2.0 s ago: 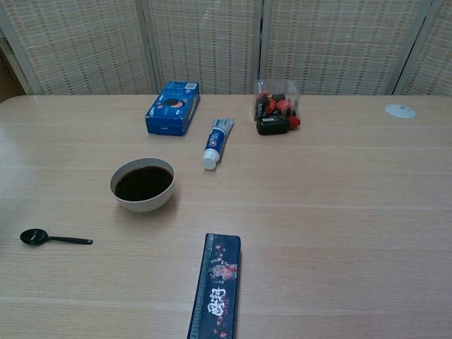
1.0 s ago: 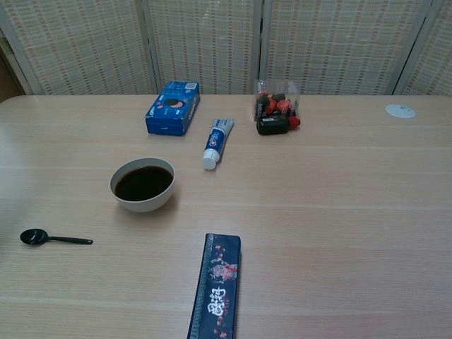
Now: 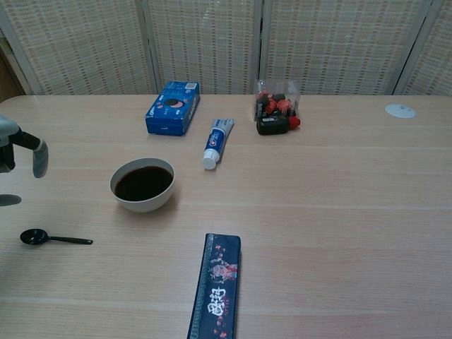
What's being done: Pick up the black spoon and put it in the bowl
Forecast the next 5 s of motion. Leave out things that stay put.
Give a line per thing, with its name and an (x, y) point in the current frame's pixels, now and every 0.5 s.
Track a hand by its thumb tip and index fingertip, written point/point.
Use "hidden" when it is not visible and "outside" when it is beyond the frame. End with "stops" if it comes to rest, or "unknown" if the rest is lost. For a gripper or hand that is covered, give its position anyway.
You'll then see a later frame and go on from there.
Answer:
black spoon: (54, 239) (54, 239) (54, 239) (54, 239) (54, 239) (54, 240) (54, 240) (54, 241) (57, 237) (54, 224) (58, 182)
left robot hand: (20, 200)/(39, 176) (40, 220)/(57, 198) (55, 234)/(69, 215) (66, 244)/(80, 228) (72, 249)/(85, 236) (74, 254)/(85, 242) (76, 248)/(83, 241) (78, 249)/(83, 244) (78, 249)/(81, 245) (75, 233)/(76, 229) (81, 182)/(76, 176)

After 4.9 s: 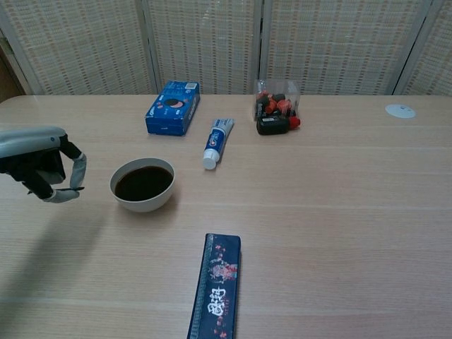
black spoon: (54, 190) (79, 157) (125, 160) (155, 165) (150, 172) (145, 176) (148, 178) (143, 178) (144, 182) (139, 179) (130, 181)
left robot hand: (78, 194)/(74, 188) (99, 146)/(92, 139) (145, 145)/(138, 138) (175, 148)/(168, 141) (171, 157)/(165, 150) (166, 165)/(160, 158) (170, 167)/(165, 161) (165, 167)/(159, 161) (167, 171)/(162, 165) (163, 169)/(158, 163) (157, 174)/(152, 168)

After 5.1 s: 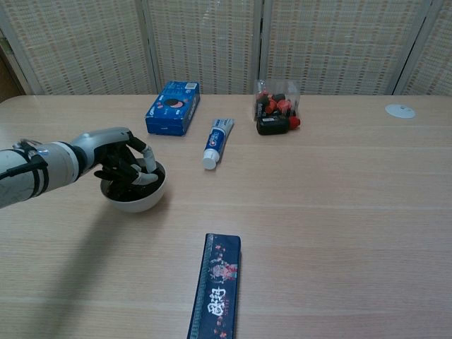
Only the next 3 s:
black spoon: (129, 183) (143, 179) (133, 181) (145, 178) (134, 177) (129, 181) (138, 184)
left robot hand: (157, 177)/(152, 171) (167, 167)/(163, 161) (159, 172)/(154, 166) (170, 169)/(166, 163) (160, 169)/(155, 163) (154, 174)/(150, 167) (137, 173)/(141, 130)

